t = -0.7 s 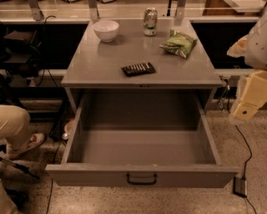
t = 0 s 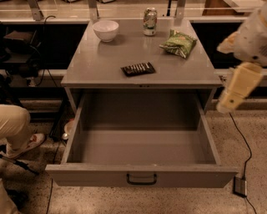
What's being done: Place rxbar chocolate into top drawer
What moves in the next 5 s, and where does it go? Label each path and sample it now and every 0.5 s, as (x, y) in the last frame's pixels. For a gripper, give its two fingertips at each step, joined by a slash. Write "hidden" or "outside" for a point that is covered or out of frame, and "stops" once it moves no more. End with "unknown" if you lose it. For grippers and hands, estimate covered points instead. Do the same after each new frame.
robot gripper: (222, 110)/(227, 85) (191, 90)/(196, 70) (180, 85)/(186, 66) (174, 82)/(179, 64) (159, 76)/(164, 59) (149, 72)/(151, 56) (141, 73)/(143, 57) (138, 74)/(139, 58) (138, 76)/(138, 59) (140, 78)/(139, 60) (142, 81)/(142, 62)

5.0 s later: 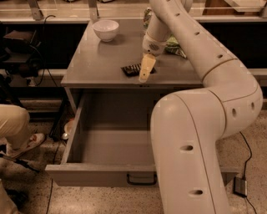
black rxbar chocolate bar: (139, 69) (139, 67) (140, 66) (144, 61) (155, 51) (158, 63) (162, 76) (164, 86) (163, 91) (153, 115) (142, 125)
robot gripper: (142, 81)/(142, 62) (143, 76)/(143, 64) (144, 71)/(144, 65) (148, 68)/(148, 61) (160, 57)/(159, 51) (163, 70)/(163, 63) (167, 83)/(167, 76) (169, 93)/(169, 86) (167, 98)/(168, 90) (156, 121)/(158, 114) (145, 131)/(147, 124)

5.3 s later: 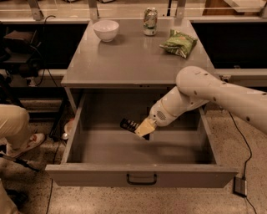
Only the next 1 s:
black rxbar chocolate bar: (135, 129) (124, 129) (116, 129)
robot gripper: (137, 135)/(140, 129) (127, 135)/(129, 129) (118, 135)/(121, 129)

